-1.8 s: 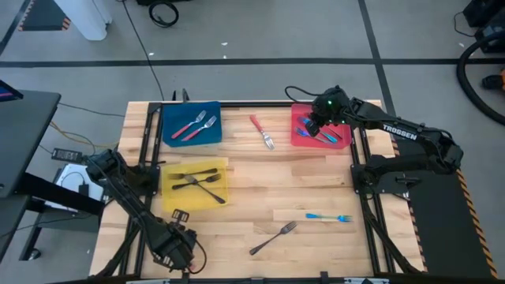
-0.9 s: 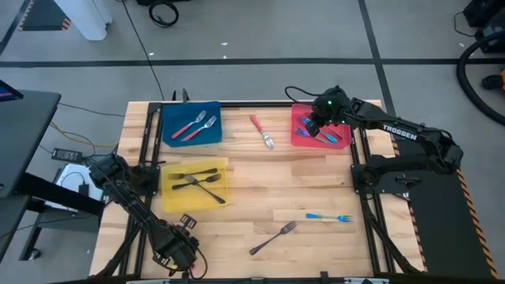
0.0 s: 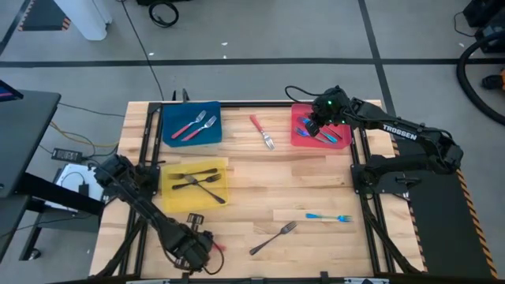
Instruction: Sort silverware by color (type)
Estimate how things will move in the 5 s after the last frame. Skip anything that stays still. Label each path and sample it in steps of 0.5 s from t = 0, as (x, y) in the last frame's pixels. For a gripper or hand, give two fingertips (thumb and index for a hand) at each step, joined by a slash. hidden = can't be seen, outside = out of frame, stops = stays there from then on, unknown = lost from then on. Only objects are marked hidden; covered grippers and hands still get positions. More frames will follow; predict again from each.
pink-handled fork: (208, 244) (210, 219) (212, 159) (202, 118) (198, 116) (196, 122) (194, 127) stops
robot's left gripper: (195, 244)/(194, 244) (195, 222)/(195, 223) (198, 165)/(198, 166) (190, 123)/(191, 124) (188, 117)/(188, 118) (187, 123)/(188, 123) (187, 124)/(189, 128) (203, 117)/(205, 121) (228, 126)/(229, 131) (233, 141)/(233, 147) (235, 153)/(235, 159)
robot's right gripper: (308, 117)/(311, 115) (308, 117)/(311, 115) (309, 118)/(311, 115) (309, 118)/(311, 115) (310, 119)/(312, 117) (311, 121)/(314, 118) (313, 124)/(315, 121) (309, 132)/(311, 128) (324, 170)/(326, 164) (328, 196)/(330, 190) (327, 211)/(329, 204)

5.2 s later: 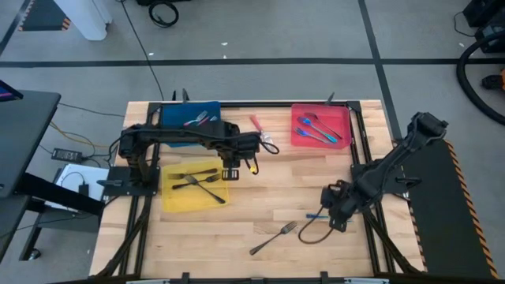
iridescent blue fork: (329, 217) (329, 217) (328, 214) (320, 199) (315, 158) (318, 128) (323, 127) (323, 131) stops
robot's left gripper: (236, 156)/(236, 162) (236, 162)/(236, 168) (236, 161)/(236, 167) (231, 145)/(230, 151) (224, 129)/(224, 134) (226, 126)/(227, 131) (230, 125)/(231, 130) (236, 126)/(236, 131) (249, 145)/(250, 150) (262, 180)/(263, 186) (276, 209)/(277, 215)
robot's right gripper: (330, 214)/(332, 207) (332, 222)/(333, 214) (330, 214)/(330, 213) (322, 201)/(322, 201) (311, 165)/(312, 164) (312, 129)/(312, 129) (325, 126)/(326, 126) (326, 134)/(327, 131) (322, 135)/(324, 133) (321, 140)/(323, 137) (321, 148)/(323, 145)

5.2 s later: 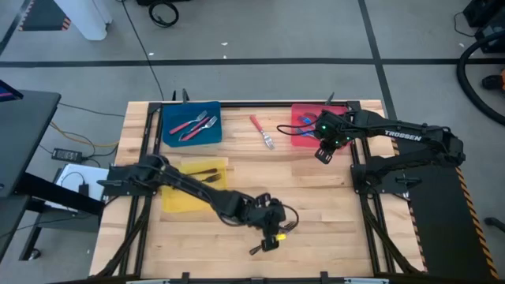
black fork: (273, 237) (273, 237) (273, 237) (273, 237) (273, 237) (273, 237) (273, 237) hidden hidden hidden (196, 176)
human hand: outside outside outside outside outside outside (484, 137)/(479, 144) (440, 81)/(434, 84) (405, 35)/(398, 37) outside outside
robot's left gripper: (281, 221)/(282, 228) (282, 235)/(283, 242) (279, 243)/(280, 250) (278, 244)/(279, 251) (279, 234)/(280, 240) (276, 236)/(277, 242) (273, 232)/(274, 234) (272, 226)/(272, 226) (245, 191)/(245, 191) (207, 169)/(207, 169) (199, 168)/(199, 168)
robot's right gripper: (321, 149)/(323, 146) (321, 149)/(323, 146) (319, 148)/(322, 145) (319, 148)/(322, 145) (319, 148)/(321, 145) (319, 148)/(321, 145) (319, 148)/(321, 145) (318, 147)/(320, 144) (315, 147)/(317, 144) (305, 143)/(307, 140) (300, 139)/(302, 136)

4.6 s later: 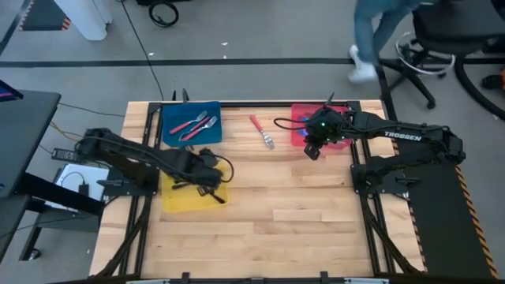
robot's left gripper: (204, 167)/(204, 167) (197, 169)/(197, 169) (198, 173)/(198, 173) (196, 167)/(197, 170) (195, 160)/(196, 165) (203, 167)/(205, 171) (219, 168)/(220, 173) (227, 187)/(228, 192) (219, 201)/(219, 206) (222, 192)/(222, 198) (210, 155)/(211, 160)
robot's right gripper: (304, 142)/(306, 139) (300, 139)/(302, 136) (296, 136)/(298, 133) (278, 128)/(280, 124) (261, 123)/(264, 118) (259, 129)/(262, 124) (260, 127)/(263, 123) (259, 124)/(262, 120) (259, 125)/(262, 120) (259, 123)/(262, 119) (261, 128)/(264, 124)

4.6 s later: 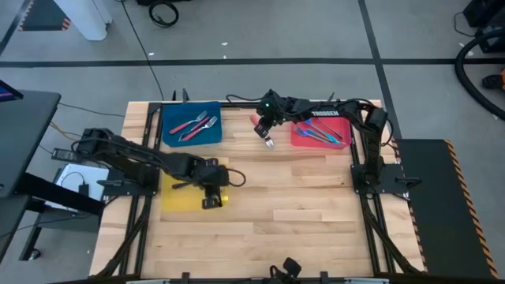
pink-handled fork: (262, 132) (262, 132) (262, 132) (262, 133) (261, 124) (257, 111) (260, 103) (263, 96) (261, 98) stops
robot's left gripper: (223, 187)/(223, 192) (208, 148)/(209, 154) (202, 130)/(204, 136) (201, 128)/(203, 133) (209, 123)/(210, 128) (216, 117)/(219, 123) (239, 105)/(243, 111) (250, 99)/(254, 105) (250, 93)/(254, 98) stops
robot's right gripper: (259, 123)/(262, 119) (261, 128)/(265, 124) (258, 131)/(262, 127) (260, 131)/(261, 130) (257, 124)/(258, 122) (255, 112)/(256, 110) (258, 107)/(259, 104) (264, 98)/(265, 95) (261, 100)/(261, 97) stops

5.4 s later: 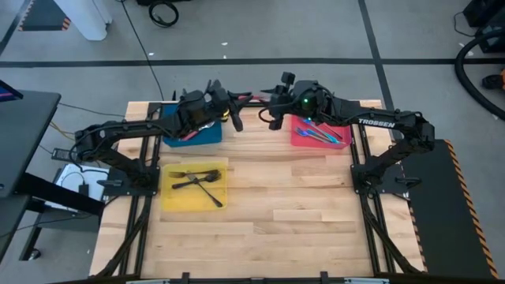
pink-handled fork: (259, 99) (227, 100) (192, 115) (185, 120) stops
robot's left gripper: (251, 93)/(252, 94) (232, 96)/(233, 98) (202, 112)/(203, 114) (183, 119)/(184, 121) (187, 121)/(188, 123) (191, 116)/(194, 121) (203, 100)/(207, 106) (190, 114)/(195, 120) (196, 134)/(199, 140) (203, 152)/(204, 158) (203, 156)/(205, 163)
robot's right gripper: (259, 100)/(261, 92) (266, 89)/(269, 81) (269, 85)/(272, 77) (269, 85)/(272, 77) (269, 85)/(272, 77) (273, 82)/(277, 74) (279, 79)/(284, 72) (294, 118)/(295, 109) (309, 156)/(307, 148) (308, 178)/(305, 170) (309, 186)/(306, 179)

